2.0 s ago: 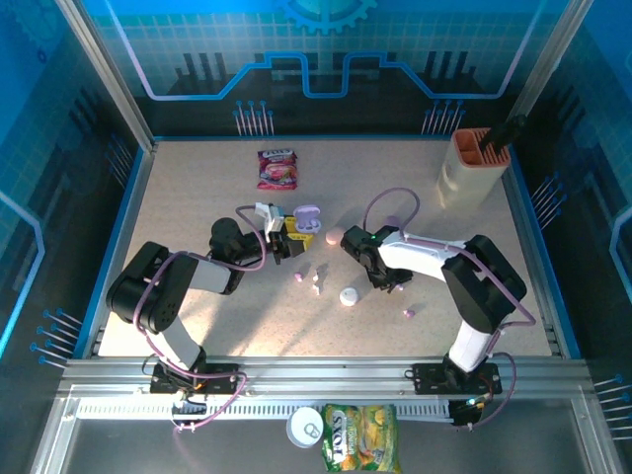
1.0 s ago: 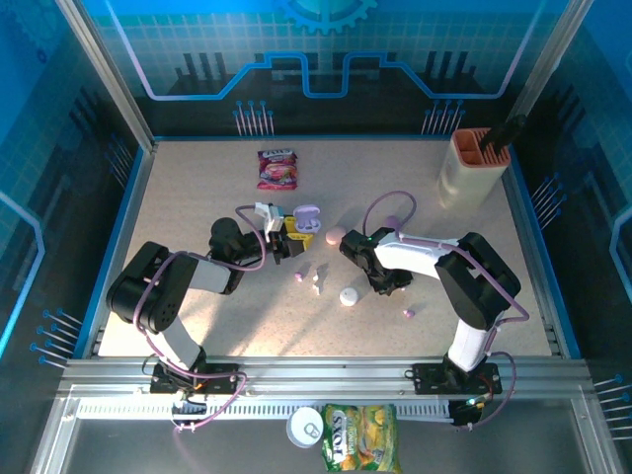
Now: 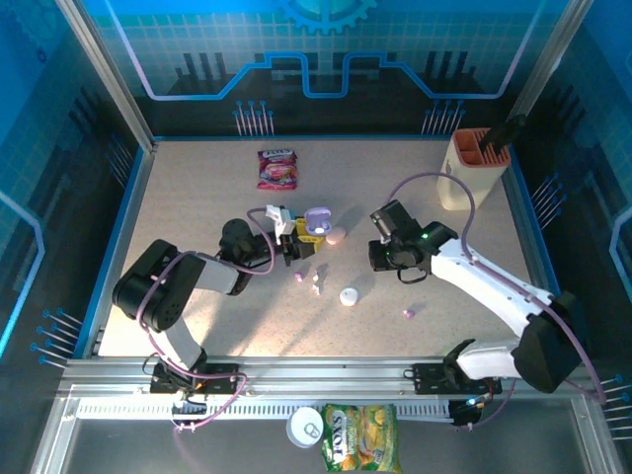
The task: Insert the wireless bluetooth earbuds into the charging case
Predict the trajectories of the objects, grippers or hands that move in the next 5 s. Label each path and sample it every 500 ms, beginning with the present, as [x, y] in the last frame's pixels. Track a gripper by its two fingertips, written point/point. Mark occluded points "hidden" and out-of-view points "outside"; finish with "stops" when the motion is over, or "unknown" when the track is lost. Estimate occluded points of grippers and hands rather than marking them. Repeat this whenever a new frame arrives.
lavender charging case: [318, 221] [337, 224] [349, 227] [351, 226] [352, 225] [352, 225] [350, 228] [349, 230] [349, 232] [348, 232] [353, 229]
robot's left gripper: [321, 227]/[324, 237] [339, 231]/[343, 241] [352, 232]/[356, 242] [354, 232]/[357, 242] [355, 230]/[358, 240] [354, 229]/[358, 239] [352, 233]/[356, 243] [352, 231]/[355, 242] [352, 231]/[356, 243] [353, 232]/[356, 244] [350, 220]/[358, 251]
robot's right gripper: [377, 258]/[382, 258] [363, 239]/[367, 239] [350, 227]/[354, 227] [347, 223]/[350, 224] [348, 225]/[353, 226] [350, 221]/[362, 221] [343, 205]/[353, 204] [349, 221]/[359, 220] [357, 229]/[369, 233] [349, 233]/[356, 238] [354, 231]/[357, 234]

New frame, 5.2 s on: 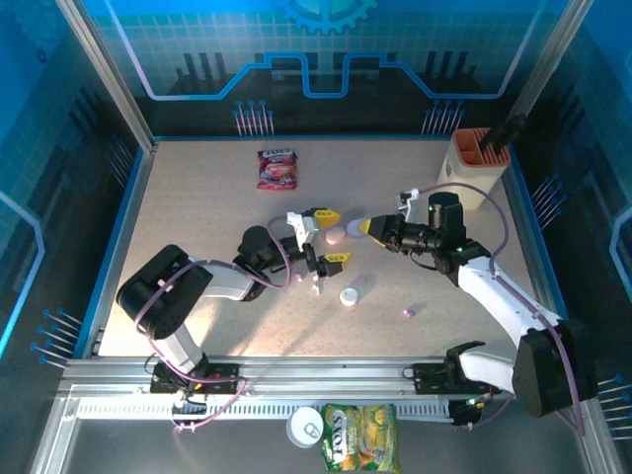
lavender charging case: [357, 228] [365, 248] [372, 253] stops
pinkish-purple charging case: hidden [392, 226] [392, 226] [390, 227] [387, 229] [383, 230] [359, 233] [338, 241] [323, 258] [317, 264] [312, 270]
robot's left gripper: [340, 219]/[351, 252] [310, 211]/[327, 242] [301, 214]/[322, 241] [298, 219]/[319, 244] [298, 223]/[320, 248] [297, 226]/[318, 251] [295, 231]/[316, 256] [299, 241]/[315, 269] [305, 252]/[313, 277] [314, 267]/[316, 290] [317, 267]/[319, 286]
robot's right gripper: [363, 228]/[366, 231] [367, 247]/[371, 250] [373, 251]/[385, 258] [390, 214]/[413, 216] [382, 225]/[400, 223] [373, 230]/[384, 227] [355, 237]/[364, 232] [336, 241]/[342, 232] [326, 265]/[327, 253] [322, 279]/[321, 266] [317, 279]/[316, 267]

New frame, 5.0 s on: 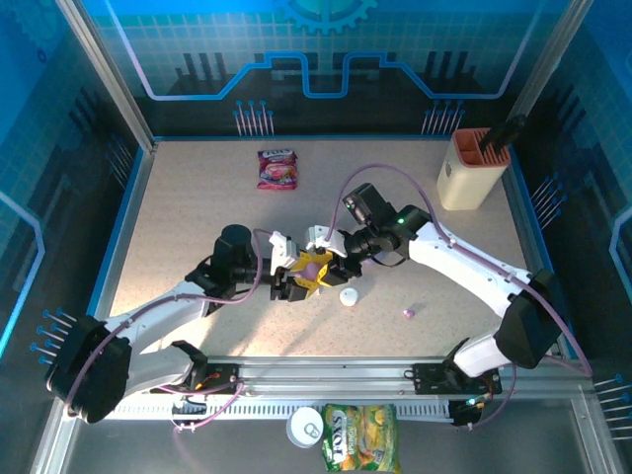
pinkish-purple charging case: [312, 270] [311, 270] [311, 269] [311, 269] [311, 269] [311, 268] [312, 268] [312, 268] [313, 262] [312, 254] [310, 245]
robot's left gripper: [317, 266]/[319, 286] [317, 266]/[319, 287] [317, 265]/[319, 288] [318, 266]/[319, 287] [319, 270]/[319, 284] [320, 270]/[321, 283] [320, 269]/[321, 282] [318, 268]/[319, 281] [317, 265]/[318, 277] [317, 258]/[318, 271] [316, 249]/[317, 262]
robot's right gripper: [317, 278]/[316, 267] [317, 278]/[316, 266] [317, 277]/[316, 266] [317, 276]/[316, 265] [317, 276]/[316, 265] [316, 276]/[315, 265] [315, 276]/[316, 250] [318, 266]/[322, 239] [326, 251]/[335, 224] [337, 237]/[351, 218] [405, 269]/[420, 276]

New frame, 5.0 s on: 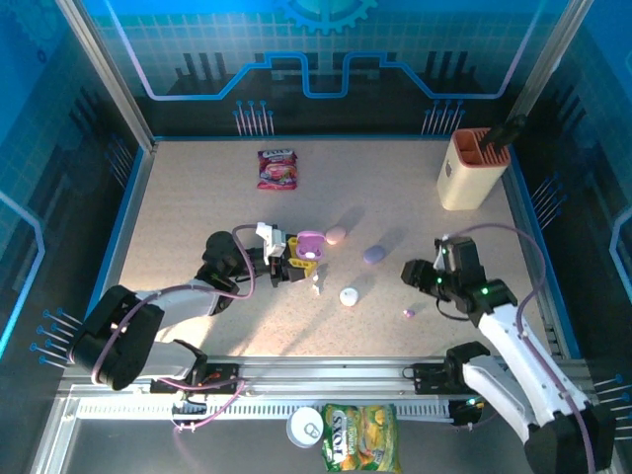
pinkish-purple earbud: [409, 313] [409, 313] [406, 313] [404, 311] [391, 298] hidden hidden hidden hidden hidden hidden
robot's right gripper: [406, 271]/[421, 277] [408, 308]/[418, 318] [407, 310]/[411, 315] [407, 308]/[410, 311] [391, 294]/[396, 294] [394, 281]/[399, 280] [384, 272]/[389, 270] [331, 249]/[334, 246] [321, 254]/[324, 251] [320, 255]/[323, 252] [315, 259]/[322, 250]

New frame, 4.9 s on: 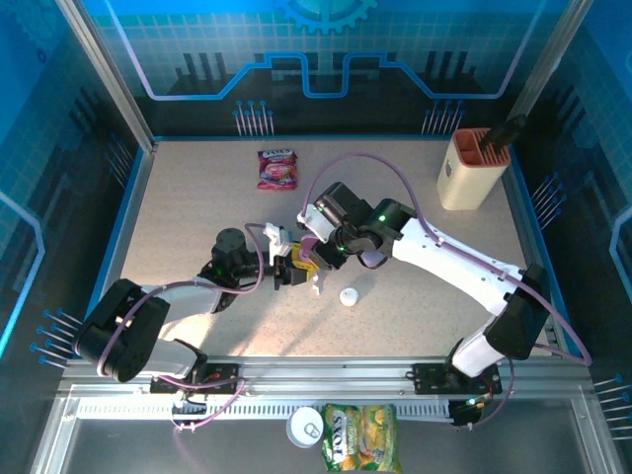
pinkish-purple charging case: [312, 249] [310, 245] [291, 232] [282, 229] [277, 227] [279, 228] [279, 228] [278, 226] [288, 228] [297, 227] [299, 225]
pinkish-purple earbud: hidden hidden [297, 237] [289, 233] [284, 231] [286, 232] [286, 232] [284, 230] [294, 232] hidden hidden
pinkish-purple earbud: hidden hidden [298, 276] [298, 276] [298, 276] [298, 278] [298, 278] [302, 275] hidden [301, 228] [296, 230]
robot's left gripper: [316, 255]/[318, 266] [315, 251]/[317, 262] [297, 237]/[301, 247] [286, 230]/[291, 241] [284, 229]/[289, 241] [286, 231]/[291, 242] [286, 232]/[291, 243] [285, 231]/[291, 242] [291, 231]/[297, 241] [303, 228]/[311, 238] [304, 225]/[313, 235]
robot's right gripper: [317, 258]/[323, 251] [313, 260]/[325, 246] [331, 241]/[346, 235] [305, 255]/[319, 255] [288, 268]/[301, 266] [289, 277]/[301, 275] [293, 279]/[299, 278] [298, 277]/[302, 276] [327, 236]/[331, 236] [312, 220]/[316, 219] [299, 226]/[302, 225]

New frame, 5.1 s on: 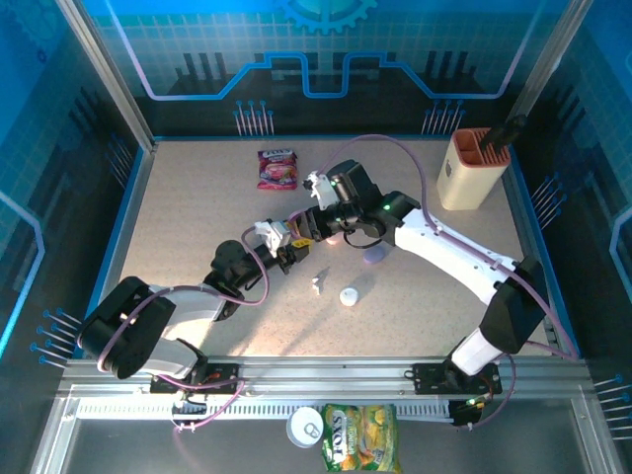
pinkish-purple charging case: [299, 224] [301, 225] [303, 227] [304, 227] [308, 226] [315, 224] [322, 221] [331, 217] [348, 221] [366, 226] [380, 229]
robot's left gripper: [305, 225]/[313, 235] [304, 224]/[313, 234] [306, 226]/[314, 236] [309, 229]/[316, 240] [309, 222]/[316, 232] [321, 218]/[327, 229] [327, 218]/[333, 229] [323, 215]/[337, 240] [316, 227]/[334, 258] [320, 241]/[337, 272] [336, 242]/[352, 273]
robot's right gripper: [298, 227]/[302, 226] [294, 230]/[303, 226] [308, 211]/[314, 208] [302, 212]/[308, 209] [325, 213]/[338, 211] [324, 219]/[330, 226] [325, 218]/[327, 222] [338, 215]/[340, 219] [371, 215]/[375, 219] [371, 217]/[377, 221] [378, 207]/[395, 212]

